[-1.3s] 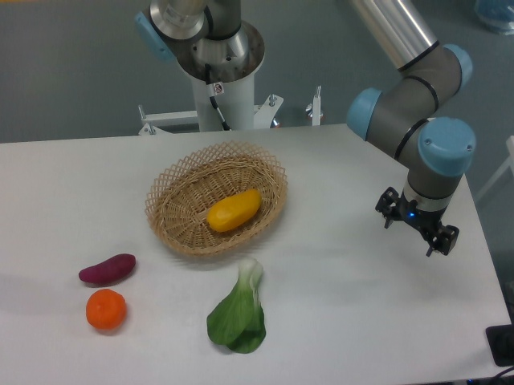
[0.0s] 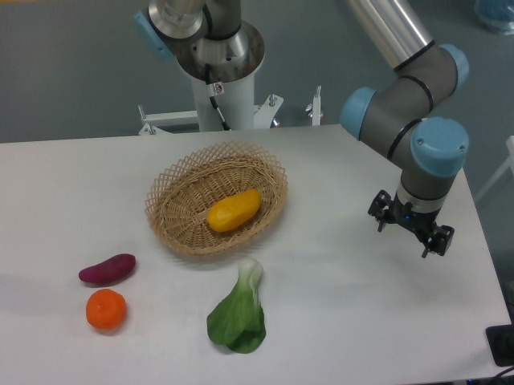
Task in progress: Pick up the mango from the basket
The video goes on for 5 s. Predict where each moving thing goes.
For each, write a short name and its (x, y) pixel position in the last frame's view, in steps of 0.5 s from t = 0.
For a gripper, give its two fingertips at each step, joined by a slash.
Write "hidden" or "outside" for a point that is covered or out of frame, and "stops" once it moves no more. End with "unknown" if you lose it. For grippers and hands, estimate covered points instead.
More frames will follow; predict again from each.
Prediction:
yellow mango: (234, 210) (234, 210) (234, 210) (234, 210) (234, 210) (234, 210) (234, 210) (234, 210) (234, 208) (237, 206) (255, 207)
gripper: (425, 253)/(385, 228) (409, 256)/(367, 234) (371, 253)/(330, 231) (320, 248)/(282, 223) (267, 233)/(235, 206) (244, 225)/(214, 197) (237, 222)/(209, 194) (237, 224)/(209, 195) (233, 226)/(215, 208) (233, 221)/(220, 208) (250, 222)/(235, 210)

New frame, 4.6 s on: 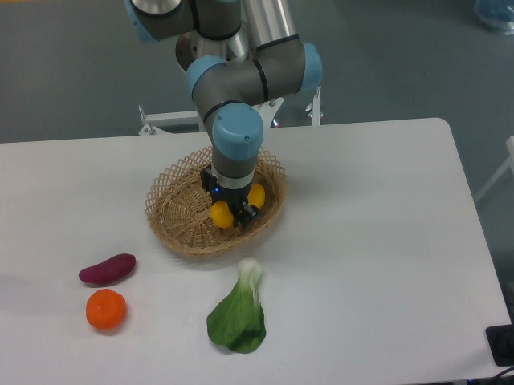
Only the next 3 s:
yellow mango: (238, 205) (260, 207) (300, 207) (338, 205) (361, 204) (379, 210) (395, 218)
gripper: (233, 221)/(220, 208) (259, 223)/(243, 211) (299, 225)/(281, 214) (340, 220)/(321, 210) (359, 217)/(342, 209) (378, 223)/(360, 214) (398, 232)/(379, 222)

